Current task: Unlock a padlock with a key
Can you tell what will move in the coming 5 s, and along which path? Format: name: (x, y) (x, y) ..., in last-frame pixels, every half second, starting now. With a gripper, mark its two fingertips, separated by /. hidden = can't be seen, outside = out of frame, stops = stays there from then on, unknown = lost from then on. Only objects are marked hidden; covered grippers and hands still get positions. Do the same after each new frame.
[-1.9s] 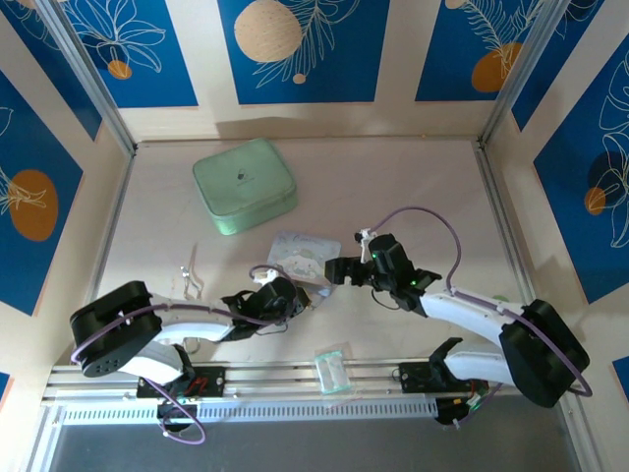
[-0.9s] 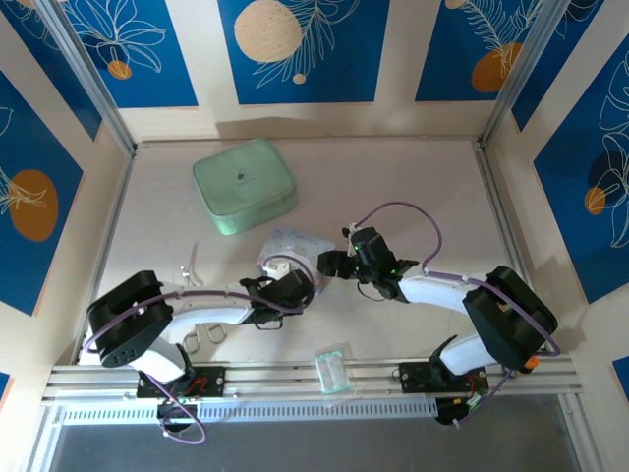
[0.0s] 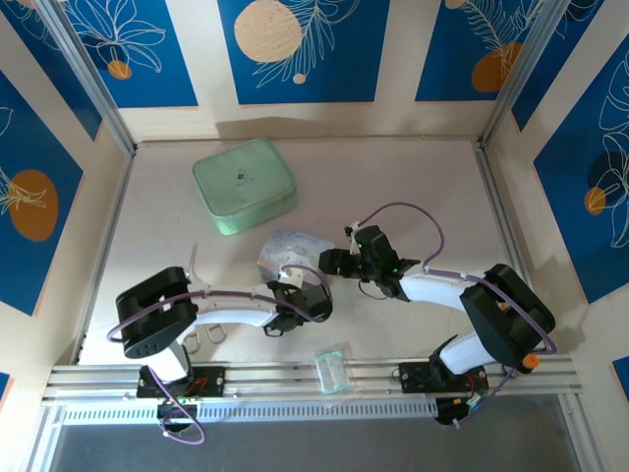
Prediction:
left gripper: (318, 302)/(313, 311) (326, 307)/(320, 316) (331, 308)/(325, 317) (334, 311)/(329, 320) (339, 314)/(333, 323) (341, 318)/(335, 327) (342, 320)/(336, 329) (343, 322)/(338, 330) (345, 326)/(339, 334) (333, 317)/(328, 327) (295, 292)/(291, 303)

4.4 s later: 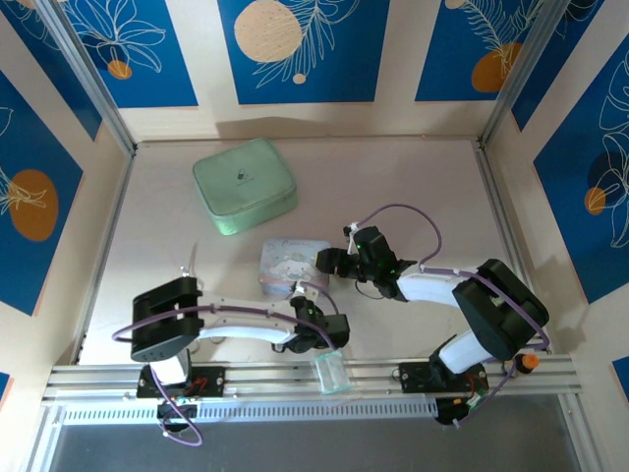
lavender cartoon tin box: (295, 267) (296, 267) (296, 267) (296, 267) (296, 267) (296, 267) (296, 267) (297, 267) (298, 267) (303, 265) (312, 262)
brass padlock: (286, 312) (286, 312) (286, 312) (286, 312) (286, 312) (286, 312) (287, 312) (291, 313) (300, 313) (306, 310) (314, 307)
small silver key: hidden hidden (278, 323) (278, 323) hidden hidden (281, 324) (287, 325) (298, 325) (306, 321) (316, 318)
left gripper: (342, 323)/(336, 332) (298, 294)/(294, 305) (286, 284)/(283, 295) (282, 280)/(279, 292) (272, 279)/(269, 291) (270, 281)/(267, 293) (272, 281)/(268, 293) (280, 284)/(261, 295) (288, 289)/(270, 301) (294, 290)/(278, 301) (304, 298)/(286, 309)
right gripper: (318, 266)/(318, 258) (321, 270)/(321, 262) (325, 288)/(323, 277) (305, 326)/(297, 313) (281, 325)/(273, 313) (281, 325)/(274, 313) (284, 323)/(279, 313) (289, 322)/(286, 312) (298, 319)/(296, 310) (306, 315)/(305, 306) (314, 312)/(313, 303)

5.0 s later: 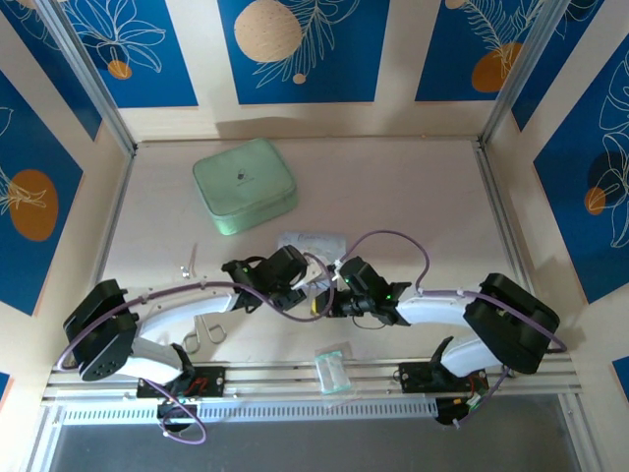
lavender cartoon tin box: (312, 262) (318, 261) (321, 261) (323, 261) (326, 259) (328, 257) (327, 257) (328, 258) (325, 262) stops
brass padlock: (314, 307) (321, 306) (324, 306) (324, 305) (323, 303) (322, 300) (324, 301) (333, 305) (334, 308) stops
small silver key: (316, 318) (321, 318) (323, 318) (322, 316) (319, 312) (316, 309) (320, 310) (328, 316) (329, 321) (329, 321) hidden
left gripper: (304, 298)/(286, 309) (312, 298)/(293, 307) (316, 295)/(297, 303) (319, 290)/(300, 299) (323, 287)/(305, 298) (327, 285)/(310, 296) (329, 284)/(311, 296) (330, 285)/(314, 300) (329, 290)/(310, 304) (316, 275)/(297, 289) (312, 275)/(293, 288)
right gripper: (314, 312)/(313, 303) (320, 311)/(320, 302) (323, 310)/(323, 301) (324, 307)/(324, 299) (322, 304)/(323, 296) (321, 301)/(323, 294) (323, 300)/(324, 293) (334, 301)/(332, 294) (344, 309)/(341, 301) (335, 316)/(332, 307) (331, 322)/(328, 310)

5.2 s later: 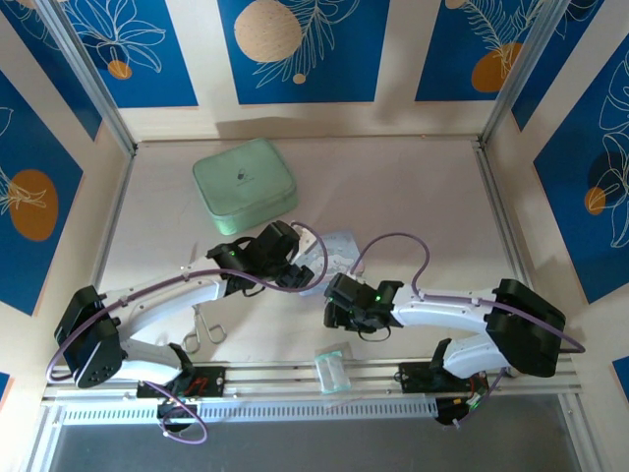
brass padlock: (333, 310) (333, 310) (333, 310) (333, 310) (335, 310) (338, 310) (338, 308) (335, 305) (336, 300) (347, 290) (359, 281)
small silver key: hidden hidden hidden hidden hidden (335, 324) (332, 319) (326, 311) (322, 305) hidden hidden
left gripper: (312, 276)/(292, 289) (309, 277)/(290, 290) (309, 278)/(289, 290) (309, 277)/(289, 290) (310, 278)/(290, 291) (321, 289)/(302, 301) (330, 293)/(311, 304) (332, 289)/(314, 300) (334, 288)/(317, 299) (335, 287)/(318, 299) (338, 292)/(320, 304)
right gripper: (330, 324)/(326, 312) (328, 323)/(324, 312) (327, 319)/(323, 310) (326, 318)/(324, 309) (329, 319)/(327, 311) (335, 320)/(333, 312) (335, 317)/(332, 309) (333, 312)/(329, 305) (334, 306)/(330, 298) (347, 292)/(343, 285) (360, 287)/(356, 279)

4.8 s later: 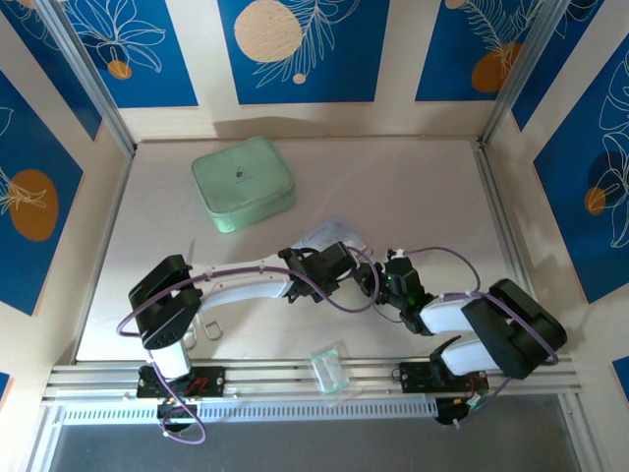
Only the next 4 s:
lavender cartoon tin box: (327, 253) (323, 252) (320, 251) (315, 247) (310, 244) stops
brass padlock: (358, 281) (361, 281) (371, 286) stops
small silver key: hidden (354, 289) (368, 299) stops
left gripper: (336, 288)/(318, 300) (341, 299)/(323, 310) (327, 294)/(312, 306) (312, 278)/(298, 293) (297, 261)/(284, 280) (245, 243)/(259, 258) (175, 231)/(228, 235) (168, 231)/(219, 232) (170, 228)/(221, 230)
right gripper: (358, 283)/(355, 275) (364, 293)/(358, 285) (374, 299)/(365, 291) (374, 281)/(368, 271) (374, 263)/(372, 250) (384, 251)/(385, 238) (401, 241)/(404, 229) (400, 229)/(404, 217) (395, 231)/(399, 219)

